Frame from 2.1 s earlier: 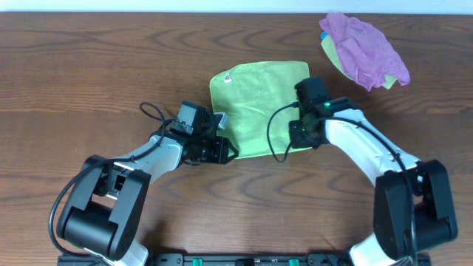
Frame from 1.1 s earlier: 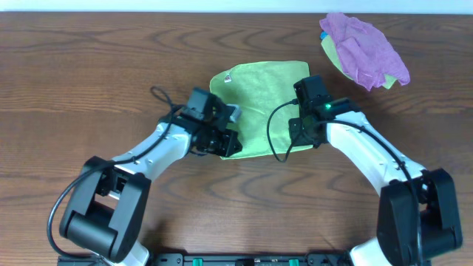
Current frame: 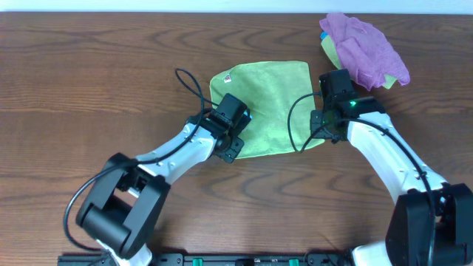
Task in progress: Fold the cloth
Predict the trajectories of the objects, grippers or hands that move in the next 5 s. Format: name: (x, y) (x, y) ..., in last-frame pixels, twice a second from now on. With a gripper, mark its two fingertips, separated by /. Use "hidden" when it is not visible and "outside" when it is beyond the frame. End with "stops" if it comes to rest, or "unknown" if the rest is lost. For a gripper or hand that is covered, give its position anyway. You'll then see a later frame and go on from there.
green cloth: (263, 109) (263, 109) (260, 114) (255, 119) stops
robot's left gripper: (229, 147)/(230, 147) (229, 149)/(230, 149) (221, 156)/(222, 156) (210, 158)/(211, 158) (213, 140)/(214, 140) (197, 146)/(197, 147) (203, 179)/(204, 179) (205, 177)/(205, 178) (202, 172)/(203, 172) (202, 169)/(213, 171) (210, 159)/(230, 166)
robot's right gripper: (323, 128)/(323, 128) (322, 126)/(322, 126) (322, 126)/(322, 126) (318, 127)/(318, 127) (318, 128)/(318, 128) (344, 131)/(344, 131) (325, 174)/(325, 174) (311, 180)/(311, 180) (308, 179)/(308, 179) (309, 165)/(323, 170) (293, 161)/(319, 171)

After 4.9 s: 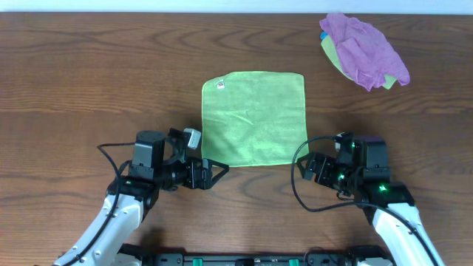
green cloth: (255, 119) (255, 119) (255, 119) (255, 119) (255, 119) (255, 119) (255, 119) (255, 119) (255, 118) (256, 113) (256, 107)
robot's left gripper: (208, 162)/(228, 168) (213, 154)/(231, 158) (211, 170)/(229, 162) (201, 173)/(221, 161) (199, 167)/(215, 155) (205, 159)/(220, 147) (207, 160)/(218, 150) (209, 159)/(217, 153) (215, 150)/(215, 150) (219, 133)/(220, 133) (220, 120)/(221, 120)
robot's right gripper: (296, 161)/(321, 170) (290, 162)/(316, 171) (290, 166)/(315, 177) (292, 161)/(313, 169) (301, 155)/(318, 164) (295, 151)/(309, 158) (290, 153)/(299, 160) (295, 158)/(298, 160) (298, 157)/(298, 157) (300, 135)/(300, 135) (295, 118)/(295, 118)

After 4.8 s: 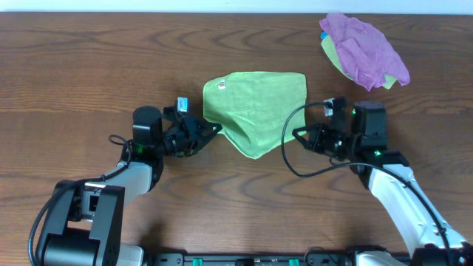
green cloth: (256, 110) (255, 102) (255, 96) (255, 96) (256, 94) stops
robot's left gripper: (221, 126)/(221, 126) (215, 114)/(216, 113) (206, 103)/(206, 103) (210, 87)/(210, 87) (208, 78)/(208, 77) (205, 75)/(205, 75) (205, 85)/(206, 85) (205, 74)/(206, 74) (206, 82)/(207, 82) (207, 87)/(208, 86) (203, 95)/(218, 85)
robot's right gripper: (292, 130)/(292, 130) (299, 111)/(299, 111) (298, 100)/(298, 100) (296, 91)/(296, 91) (296, 80)/(296, 80) (302, 78)/(302, 78) (297, 80)/(297, 80) (296, 78)/(296, 78) (295, 89)/(295, 89) (295, 92)/(295, 92) (290, 89)/(301, 94)

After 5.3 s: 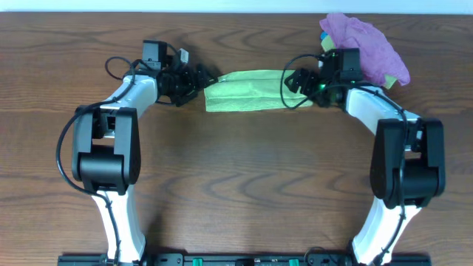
robot's left gripper: (197, 93)/(216, 79) (201, 67)/(218, 55) (226, 77)/(249, 77) (209, 86)/(236, 86) (217, 71)/(242, 68) (202, 73)/(236, 81) (204, 85)/(234, 93) (225, 96)/(226, 96) (227, 87)/(227, 87) (226, 95)/(227, 95) (225, 100)/(226, 100)
robot's right gripper: (287, 79)/(308, 91) (293, 61)/(317, 74) (308, 76)/(338, 84) (309, 87)/(341, 94) (311, 89)/(344, 97) (325, 84)/(363, 89) (335, 84)/(375, 87) (332, 92)/(371, 94) (327, 89)/(362, 91) (317, 86)/(351, 86) (317, 87)/(350, 86)

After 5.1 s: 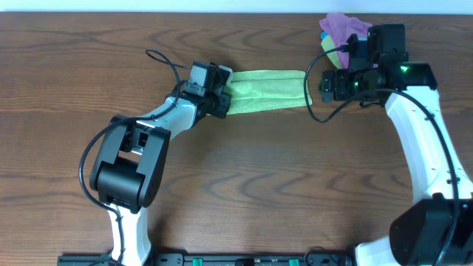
green cloth: (258, 92) (258, 92) (258, 92) (258, 92) (258, 92) (258, 92) (258, 92) (253, 89) (253, 92) (251, 92) (246, 94)
robot's right gripper: (317, 88)/(350, 87) (306, 100)/(334, 100) (298, 93)/(320, 97) (304, 87)/(322, 95) (293, 88)/(306, 98) (289, 90)/(301, 98) (294, 89)/(297, 91) (287, 81)/(287, 81) (292, 86)/(292, 86) (290, 82)/(290, 82) (275, 89)/(275, 89)

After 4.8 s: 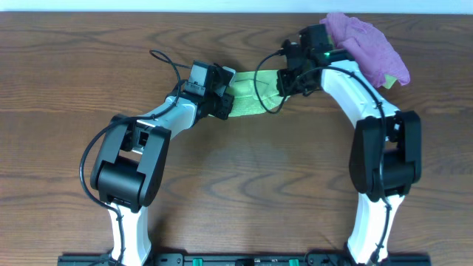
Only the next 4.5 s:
green cloth: (248, 94) (245, 94) (242, 95) (240, 95) (236, 96) (234, 96) stops
robot's left gripper: (231, 102)/(231, 102) (231, 103)/(232, 103) (232, 98)/(232, 99) (228, 89)/(229, 89) (195, 65)/(195, 65) (190, 65)/(191, 65) (188, 61)/(188, 62) stops
robot's right gripper: (277, 87)/(277, 87) (272, 86)/(272, 86) (264, 85)/(264, 85) (255, 92)/(255, 92) (244, 96)/(244, 96) (233, 95)/(233, 95) (223, 104)/(223, 104) (219, 98)/(219, 98) (208, 103)/(227, 90) (206, 97)/(233, 82)

